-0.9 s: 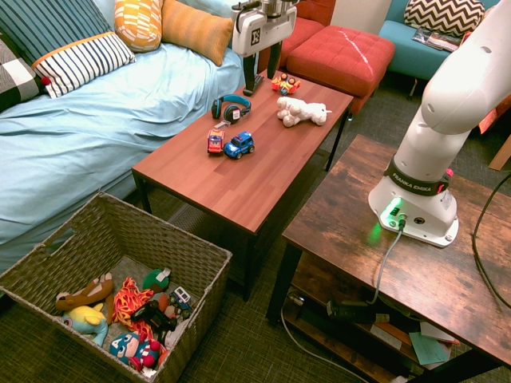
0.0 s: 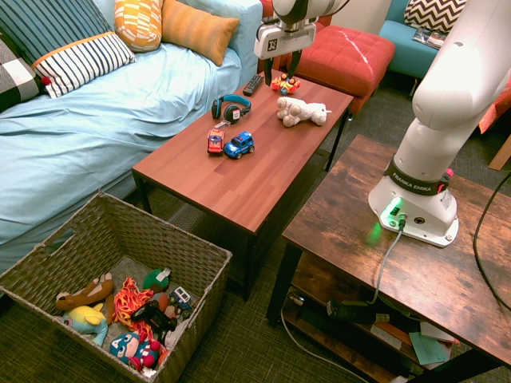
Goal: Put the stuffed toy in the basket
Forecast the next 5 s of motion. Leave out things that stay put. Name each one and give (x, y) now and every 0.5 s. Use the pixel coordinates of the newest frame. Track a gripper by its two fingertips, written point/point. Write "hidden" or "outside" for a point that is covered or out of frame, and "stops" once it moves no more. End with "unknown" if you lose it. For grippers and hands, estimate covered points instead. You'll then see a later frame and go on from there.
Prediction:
white stuffed unicorn: (303, 112) (303, 112) (303, 112) (302, 113) (299, 113) (293, 110) (272, 90) (226, 83) (164, 106) (128, 165) (118, 207)
gripper: (287, 77)/(268, 84) (303, 91)/(284, 96) (305, 103)/(286, 107) (306, 109)/(287, 113) (302, 112)/(288, 115) (294, 111)/(287, 113) (273, 91)/(270, 91) (225, 76)/(221, 77) (159, 96)/(155, 97) (122, 174)/(117, 177) (116, 207)/(112, 210)

